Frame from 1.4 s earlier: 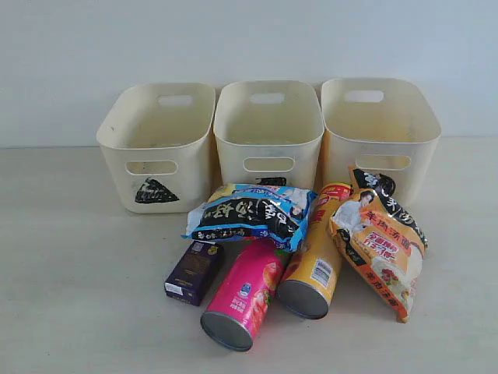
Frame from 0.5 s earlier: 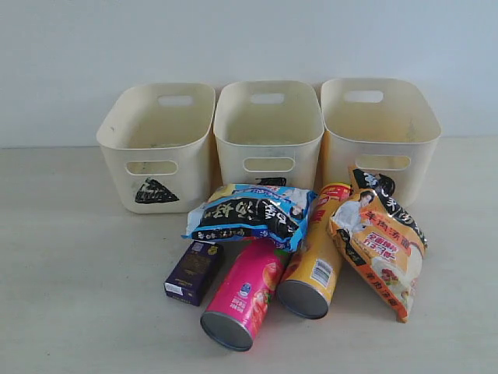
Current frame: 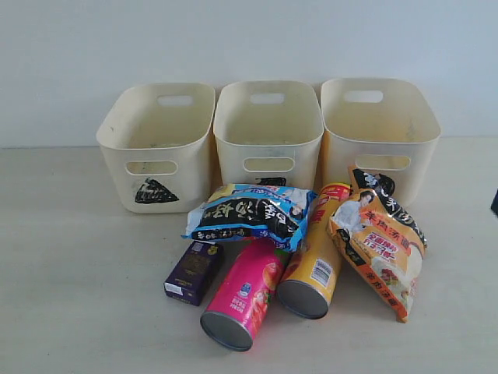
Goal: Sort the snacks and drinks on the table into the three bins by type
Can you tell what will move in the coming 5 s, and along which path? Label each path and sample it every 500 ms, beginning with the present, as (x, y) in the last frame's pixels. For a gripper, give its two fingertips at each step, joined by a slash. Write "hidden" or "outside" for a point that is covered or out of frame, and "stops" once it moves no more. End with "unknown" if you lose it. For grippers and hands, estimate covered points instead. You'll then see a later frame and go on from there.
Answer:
robot's right gripper: outside (416, 266)/(416, 266) (399, 287)/(399, 287) (453, 263)/(453, 263) (385, 285)/(394, 277) (366, 287)/(419, 241) (365, 307)/(408, 258) (363, 292)/(410, 251) (361, 292)/(405, 252) (367, 283)/(412, 249) (370, 264)/(394, 246)

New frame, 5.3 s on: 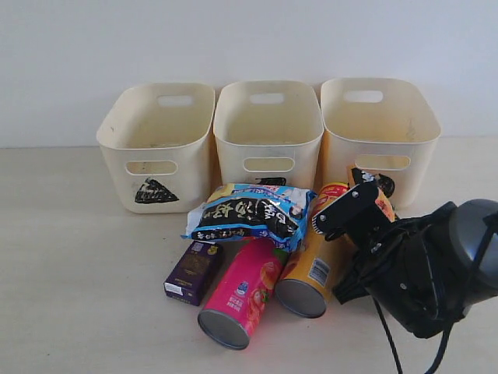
orange noodle packet: (378, 237) (382, 235) (385, 234) (389, 232) (388, 231) (388, 230) (394, 175) (402, 106) (398, 71) (385, 75) (373, 102)
yellow chip can: (317, 250) (317, 250) (317, 250) (317, 250) (326, 253) (335, 256) stops
robot's right gripper: (372, 261)/(395, 244) (397, 250)/(422, 233) (402, 226)/(429, 212) (378, 251)/(402, 239) (377, 248)/(402, 237) (377, 248)/(402, 237) (378, 242)/(403, 231) (395, 141)/(425, 130) (378, 77)/(405, 70) (364, 88)/(387, 82) (348, 102)/(392, 91)

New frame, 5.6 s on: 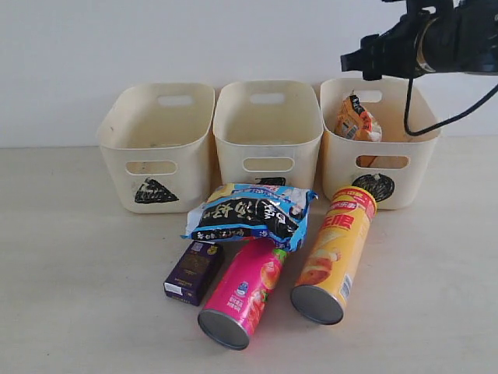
pink chip can: (251, 275) (251, 275) (251, 275) (251, 275) (251, 275) (251, 275) (251, 275) (251, 275) (252, 275) (256, 275) (264, 275)
robot's right gripper: (355, 63)/(393, 55) (352, 69)/(352, 69) (439, 11)/(440, 11) outside (444, 115)/(444, 115) (290, 201)/(291, 200) (221, 287)/(250, 226) (210, 262)/(235, 204) (217, 261)/(236, 205) (241, 232)/(258, 178) (235, 244)/(249, 190)

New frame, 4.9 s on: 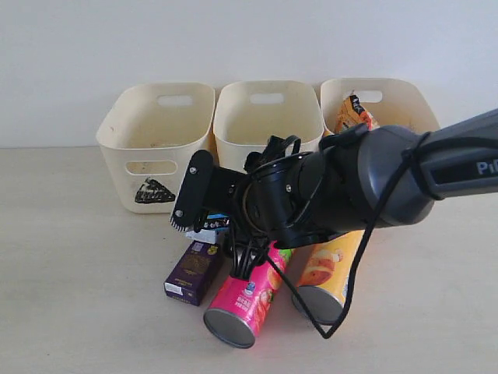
blue noodle packet: (255, 210) (264, 215) (267, 205) (275, 169) (310, 128) (345, 86) (377, 54) (381, 54) (379, 59) (395, 111) (399, 130)
pink chip can: (259, 274) (283, 279) (296, 282) (302, 285) (281, 278) (260, 271) (245, 266) (261, 271) (283, 277) (285, 277) (263, 271)
yellow chip can: (336, 256) (350, 260) (378, 266) (372, 265) (354, 260) (335, 255) (322, 252) (336, 256) (351, 260) (350, 259) (335, 256)
robot's right gripper: (237, 239)/(252, 185) (250, 241)/(260, 192) (255, 214)/(260, 193) (255, 183)/(263, 161) (263, 128)/(275, 105) (307, 76)/(323, 55) (366, 40)/(388, 26) (364, 36)/(385, 31) (380, 40)/(398, 43) (389, 69)/(406, 77) (392, 76)/(415, 79)

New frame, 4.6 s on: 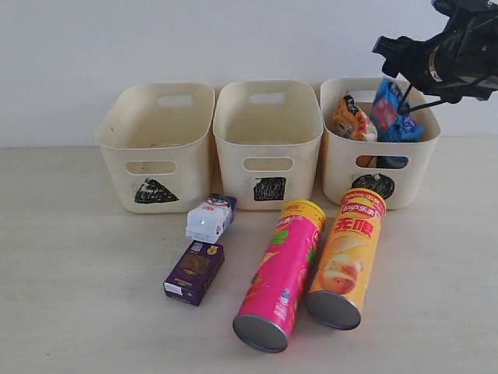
pink chip can: (281, 276) (259, 270) (259, 270) (277, 275) (282, 276) (269, 273) (259, 269) (263, 271) (274, 274) (278, 275) (269, 273)
yellow chip can: (347, 259) (333, 255) (334, 255) (345, 258) (349, 259) (344, 258) (336, 256) (335, 255) (340, 256) (342, 257) (337, 256)
robot's right gripper: (386, 68)/(422, 84) (402, 72)/(405, 72) (478, 124)/(478, 124) outside outside outside outside outside outside outside outside

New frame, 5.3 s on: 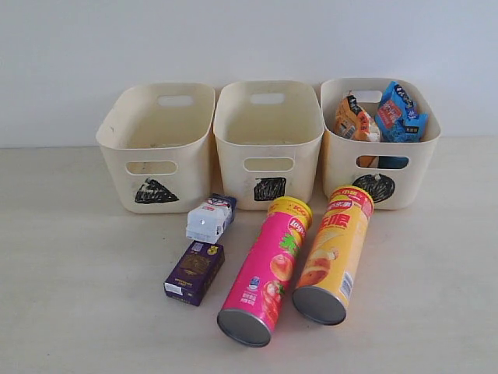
pink chip can: (265, 271) (263, 271) (267, 272) (273, 274) stops
robot's left gripper: outside outside outside outside outside outside (108, 179)/(111, 180) (158, 201)/(196, 218) (171, 215)/(225, 233) (188, 213)/(239, 231) (191, 220)/(236, 235)

